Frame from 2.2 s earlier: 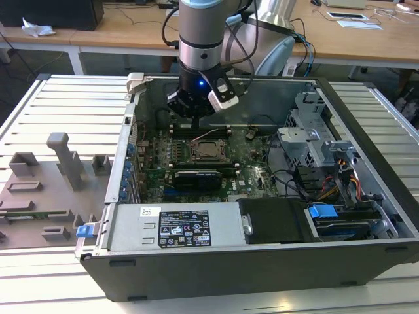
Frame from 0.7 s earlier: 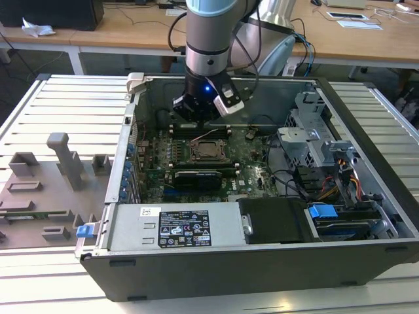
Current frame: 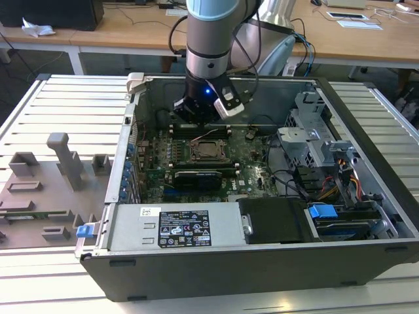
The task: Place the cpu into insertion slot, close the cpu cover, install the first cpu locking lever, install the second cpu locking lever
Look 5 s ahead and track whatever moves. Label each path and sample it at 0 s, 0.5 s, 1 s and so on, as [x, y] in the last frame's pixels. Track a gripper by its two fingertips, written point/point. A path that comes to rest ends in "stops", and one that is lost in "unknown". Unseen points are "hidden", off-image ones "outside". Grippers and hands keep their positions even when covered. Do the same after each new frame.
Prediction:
gripper: [200, 133]/[200, 133] [202, 134]/[202, 134] [206, 135]/[206, 135] [210, 136]/[210, 136] [212, 138]/[212, 138] [212, 139]/[212, 139] [214, 139]/[213, 139] [214, 138]/[214, 138] [214, 141]/[214, 141] [214, 146]/[214, 146] [214, 148]/[214, 148]

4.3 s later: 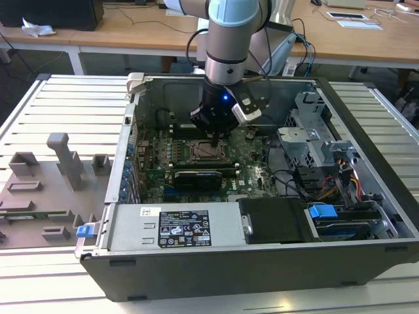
gripper: [214, 144]/[214, 144] [214, 148]/[214, 148] [214, 144]/[214, 144] [215, 139]/[215, 139] [215, 137]/[215, 137] [215, 137]/[215, 137] [215, 137]/[215, 137] [215, 139]/[215, 139] [215, 147]/[215, 147] [214, 153]/[214, 153] [211, 155]/[211, 155]

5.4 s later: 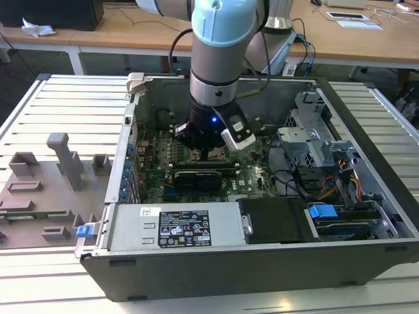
gripper: [203, 158]/[203, 158] [197, 161]/[196, 161] [193, 163]/[193, 163] [189, 164]/[189, 164] [189, 161]/[189, 161] [189, 161]/[189, 161] [189, 162]/[189, 162] [189, 157]/[189, 157] [191, 152]/[190, 152] [199, 150]/[199, 150] [205, 149]/[205, 149]

